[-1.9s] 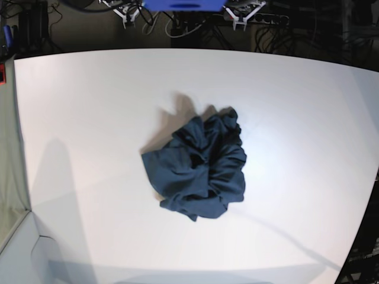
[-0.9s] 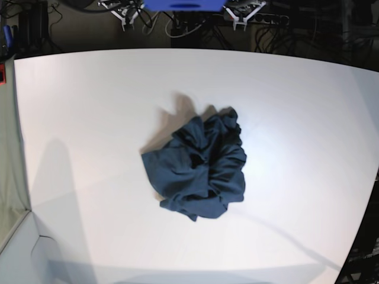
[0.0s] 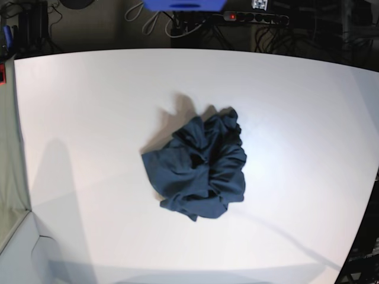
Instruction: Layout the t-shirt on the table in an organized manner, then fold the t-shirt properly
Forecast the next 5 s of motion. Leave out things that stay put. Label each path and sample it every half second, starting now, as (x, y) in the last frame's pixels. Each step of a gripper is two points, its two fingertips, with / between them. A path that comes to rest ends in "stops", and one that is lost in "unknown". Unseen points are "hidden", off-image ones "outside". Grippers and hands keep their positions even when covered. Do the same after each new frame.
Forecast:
dark blue t-shirt: (201, 166) (201, 166) (201, 166) (201, 166) (201, 166) (200, 168) (197, 172) (180, 173) (166, 166) (161, 161) (161, 161)
robot's left gripper: outside (251, 19)/(251, 19) (266, 49)/(266, 49) (271, 55)/(271, 55) (279, 56)/(260, 55) (280, 63)/(261, 62) (280, 69)/(262, 68) (279, 74)/(261, 73) (269, 101)/(249, 99) (270, 153)/(251, 152) (256, 140)/(238, 141)
robot's right gripper: outside (105, 13)/(104, 14) (115, 57)/(114, 58) (165, 116)/(143, 121) (201, 158)/(177, 166) (200, 162)/(178, 169) (176, 173)/(174, 174) (69, 226)/(67, 226) (63, 166)/(48, 157) (65, 149)/(44, 139) (66, 144)/(46, 134)

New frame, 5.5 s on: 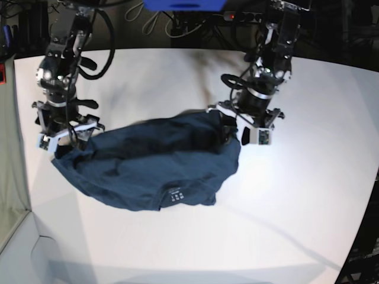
dark blue t-shirt: (161, 161) (172, 165) (184, 170) (197, 175) (195, 175) (194, 175) (194, 175) (194, 175) (200, 169) (208, 159) (210, 157)
robot's left gripper: (240, 143)/(222, 142) (235, 163)/(234, 163) (245, 245)/(244, 245) (240, 267)/(236, 268) (250, 237)/(216, 244) (268, 162)/(231, 161) (268, 122)/(233, 122) (266, 123)/(231, 122) (248, 124)/(246, 124) (276, 106)/(275, 106) (278, 106)/(277, 106)
robot's right gripper: (82, 149)/(61, 140) (86, 144)/(64, 135) (115, 132)/(92, 128) (117, 130)/(94, 128) (117, 131)/(94, 128) (115, 136)/(92, 133) (114, 135)/(91, 133) (113, 138)/(90, 135) (113, 139)/(89, 137) (112, 153)/(91, 150) (134, 130)/(111, 130)

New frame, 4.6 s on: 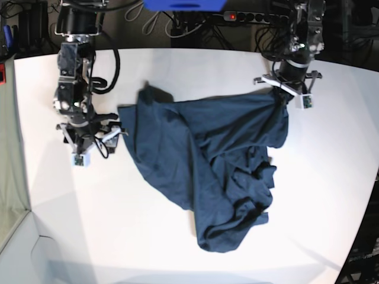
dark blue t-shirt: (210, 157) (210, 157) (211, 157) (214, 153) (218, 148) (221, 144) (221, 144) (221, 143) (214, 138) (210, 134) (210, 134)
robot's left gripper: (279, 106)/(278, 106) (278, 106)/(277, 106) (279, 105)/(278, 105) (320, 118)/(319, 118) (328, 91)/(326, 92) (321, 77)/(320, 78) (321, 77)/(320, 77) (321, 76)/(319, 76) (321, 78)/(320, 78) (319, 78)/(318, 78) (315, 76)/(313, 77)
robot's right gripper: (113, 150)/(92, 148) (138, 127)/(115, 128) (130, 124)/(128, 124) (86, 136)/(85, 136) (64, 117)/(63, 117) (111, 144)/(105, 144) (159, 179)/(142, 182) (153, 178)/(151, 178) (93, 161)/(92, 161) (102, 154)/(98, 154) (143, 164)/(122, 170)

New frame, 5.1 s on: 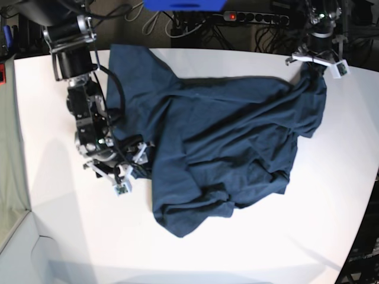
dark blue t-shirt: (210, 134) (208, 135) (192, 133) (179, 131) (177, 129) (176, 127) (176, 126) (176, 126) (176, 126) (177, 126) (185, 124)
robot's left gripper: (315, 79)/(314, 80) (317, 79)/(316, 79) (314, 79)/(313, 79) (311, 79)/(310, 80) (317, 79)/(308, 83) (363, 88)/(349, 102) (329, 188)/(311, 201) (290, 203)/(271, 212) (276, 194)/(256, 198) (268, 192)/(267, 192) (310, 183)/(309, 183)
robot's right gripper: (142, 167)/(121, 172) (134, 174)/(127, 176) (66, 161)/(63, 161) (46, 130)/(44, 128) (49, 128)/(39, 120) (48, 132)/(38, 124) (58, 139)/(48, 132) (66, 140)/(54, 134) (69, 140)/(58, 134) (69, 141)/(58, 135) (75, 145)/(63, 140)

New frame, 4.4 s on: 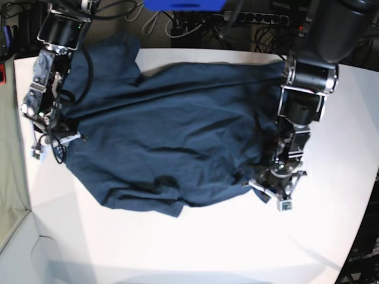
dark blue t-shirt: (176, 126) (183, 125) (191, 123) (195, 122) (195, 122) (195, 121) (191, 120) (190, 125) (192, 127) stops
robot's left gripper: (268, 192)/(263, 193) (298, 188)/(297, 188) (328, 174)/(327, 175) (326, 166)/(326, 166) (328, 161)/(327, 161) (328, 159)/(327, 159) (332, 158)/(331, 158) (317, 173)/(316, 174) (325, 217)/(321, 219) (336, 218)/(318, 226) (338, 137)/(323, 147)
robot's right gripper: (69, 141)/(58, 135) (78, 143)/(66, 138) (82, 176)/(68, 172) (171, 209)/(155, 213) (160, 219)/(135, 225) (147, 201)/(129, 205) (113, 204)/(111, 204) (109, 219)/(107, 219) (118, 215)/(97, 212) (104, 203)/(82, 201) (85, 154)/(63, 150)

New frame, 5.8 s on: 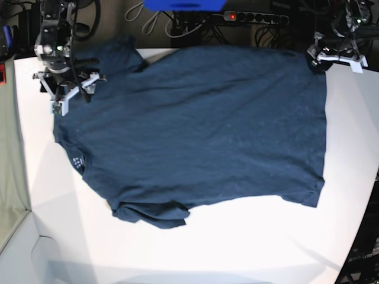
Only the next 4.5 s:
dark blue t-shirt: (193, 128) (198, 126) (200, 124) (199, 125) (199, 125) (194, 156) (191, 187) (197, 213) (191, 217) (195, 211)
robot's left gripper: (327, 59)/(314, 71) (320, 65)/(316, 68) (311, 68)/(311, 68) (308, 82)/(307, 83) (308, 84)/(307, 84) (326, 137)/(325, 137) (349, 222)/(348, 223) (361, 261)/(361, 261) (375, 274)/(375, 275) (352, 253)/(351, 254)
robot's right gripper: (88, 102)/(66, 100) (88, 102)/(66, 100) (88, 100)/(66, 98) (89, 80)/(67, 79) (89, 79)/(71, 78) (68, 114)/(66, 114) (45, 193)/(43, 192) (20, 230)/(18, 229) outside (30, 277)/(28, 276)

